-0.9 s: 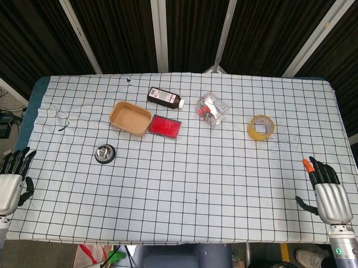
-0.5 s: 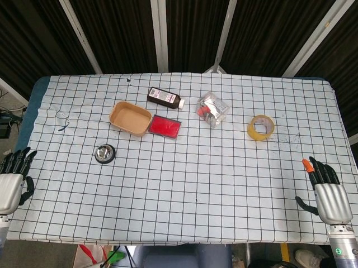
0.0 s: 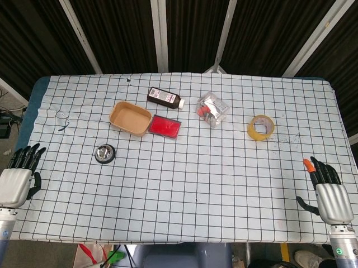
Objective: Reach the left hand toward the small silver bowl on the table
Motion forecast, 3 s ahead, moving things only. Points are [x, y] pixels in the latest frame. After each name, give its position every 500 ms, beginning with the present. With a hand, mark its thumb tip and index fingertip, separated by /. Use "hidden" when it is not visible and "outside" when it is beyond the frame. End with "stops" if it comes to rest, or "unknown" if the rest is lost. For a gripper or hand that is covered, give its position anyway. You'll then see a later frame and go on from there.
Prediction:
left robot hand: [37, 173]/[45, 148] [68, 162]/[77, 140] [94, 154]/[103, 134] [106, 155]/[116, 138] [110, 155]/[119, 138] [93, 150]/[102, 129] [47, 170]/[56, 146]

